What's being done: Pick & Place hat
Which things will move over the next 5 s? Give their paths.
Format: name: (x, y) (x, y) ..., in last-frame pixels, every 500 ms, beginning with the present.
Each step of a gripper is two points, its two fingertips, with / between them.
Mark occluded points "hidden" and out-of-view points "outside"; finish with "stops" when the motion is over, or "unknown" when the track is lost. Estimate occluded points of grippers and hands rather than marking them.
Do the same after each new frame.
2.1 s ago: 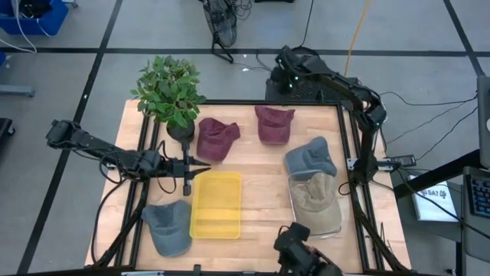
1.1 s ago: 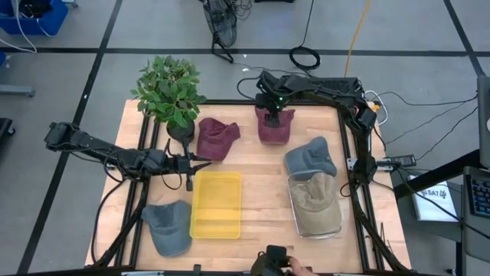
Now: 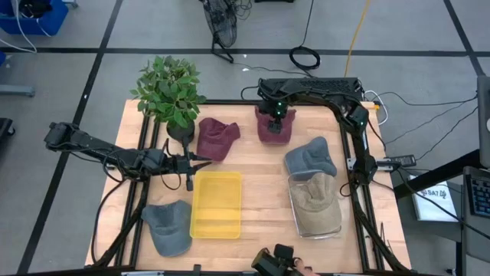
maroon cap: (275, 124) (276, 120) (273, 110) (265, 129) (237, 172) (218, 198) (216, 198) (227, 195) (230, 195) stops
yellow plastic tray: (216, 205) (216, 205) (216, 205) (216, 205) (216, 205) (216, 205) (217, 205) (224, 203) stops
robot's right gripper: (272, 128)/(274, 118) (273, 120)/(273, 119) (272, 112)/(272, 112) (271, 132)/(271, 132) (244, 174)/(244, 174) (221, 205)/(221, 205) (220, 203)/(220, 203) (224, 198)/(224, 198) (225, 198)/(225, 194) (226, 197)/(225, 190) (255, 177)/(255, 177)

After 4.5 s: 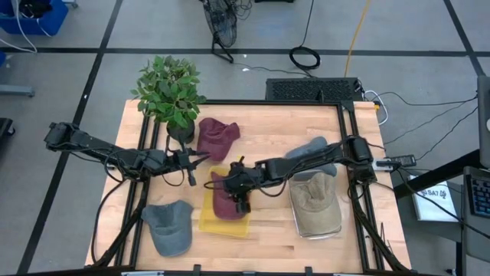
robot's left gripper: (211, 153)/(212, 155) (211, 154)/(212, 156) (211, 154)/(212, 156) (211, 153)/(212, 156) (209, 147)/(210, 150) (209, 148)/(210, 151) (224, 155)/(225, 158) (236, 131)/(237, 133) (228, 120)/(229, 125) (222, 124)/(226, 138) (220, 122)/(224, 135)
robot's right gripper: (226, 197)/(225, 190) (255, 177)/(255, 177) (308, 151)/(308, 151) (313, 149)/(313, 149) (311, 146)/(311, 146) stops

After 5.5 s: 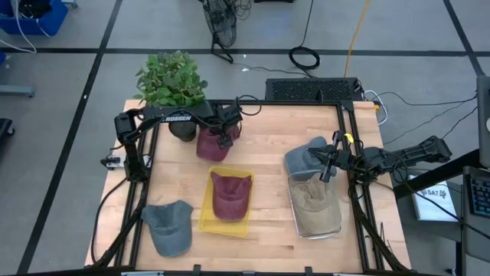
maroon cap: (217, 139) (216, 137) (227, 137) (238, 136) (235, 148) (231, 160) (227, 171) (223, 181) (223, 193) (224, 199) (225, 200)
robot's left gripper: (219, 125)/(225, 138) (220, 130)/(225, 143) (222, 136)/(223, 138) (248, 136)/(248, 137) (265, 151)/(265, 152) (242, 153)/(243, 153) (235, 180)/(235, 181) (230, 182)/(230, 183) (233, 193)/(233, 194) (237, 199)/(237, 200) (236, 200)/(237, 201)

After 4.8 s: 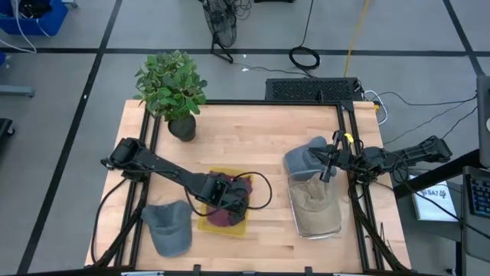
robot's left gripper: (237, 200)/(237, 200) (236, 200)/(236, 202) (234, 202)/(236, 208) (234, 199)/(237, 211) (230, 190)/(231, 203) (250, 207)/(249, 208) (245, 194)/(245, 195) (238, 195)/(238, 195) (247, 197)/(247, 199) (219, 145)/(220, 148) (211, 161)/(211, 164)

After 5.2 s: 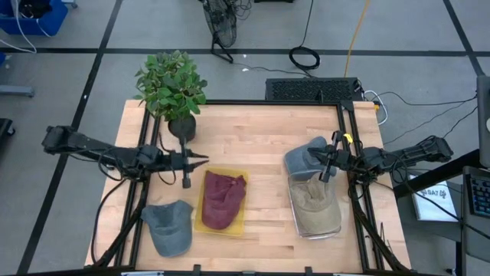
blue-grey cap: (310, 159) (310, 159) (310, 159) (310, 159) (310, 159) (310, 159) (310, 159) (310, 159) (308, 154) (302, 140) (274, 128)
robot's right gripper: (309, 147)/(309, 147) (307, 147)/(307, 147) (312, 126)/(312, 126) (305, 123)/(305, 123) (310, 125)/(310, 125) (318, 147)/(318, 142) (315, 148)/(314, 138) (314, 151)/(312, 142) (308, 144)/(308, 144) (301, 126)/(301, 126) (278, 118)/(278, 118)

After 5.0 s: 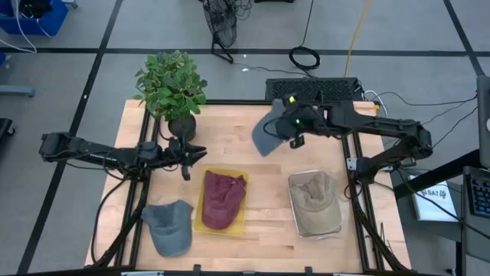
blue-grey cap: (274, 128) (253, 143) (245, 149) (241, 150) (243, 144) (245, 138) (250, 135) (257, 136) (262, 136) (258, 141) (238, 158)
robot's left gripper: (207, 148)/(208, 152) (217, 155)/(216, 167) (230, 158)/(230, 171) (230, 164)/(230, 165) (230, 164)/(230, 165) (228, 153)/(228, 154) (240, 157)/(240, 158) (248, 160)/(248, 161) (248, 160)/(248, 163) (221, 157)/(222, 165) (196, 157)/(196, 157)
robot's right gripper: (278, 118)/(278, 118) (255, 136)/(255, 136) (241, 147)/(241, 147) (241, 149)/(241, 149) (261, 146)/(262, 138) (265, 157)/(267, 149) (254, 153)/(257, 146) (254, 152)/(257, 145) (256, 149)/(256, 148) (257, 153)/(257, 153) (237, 165)/(237, 165)

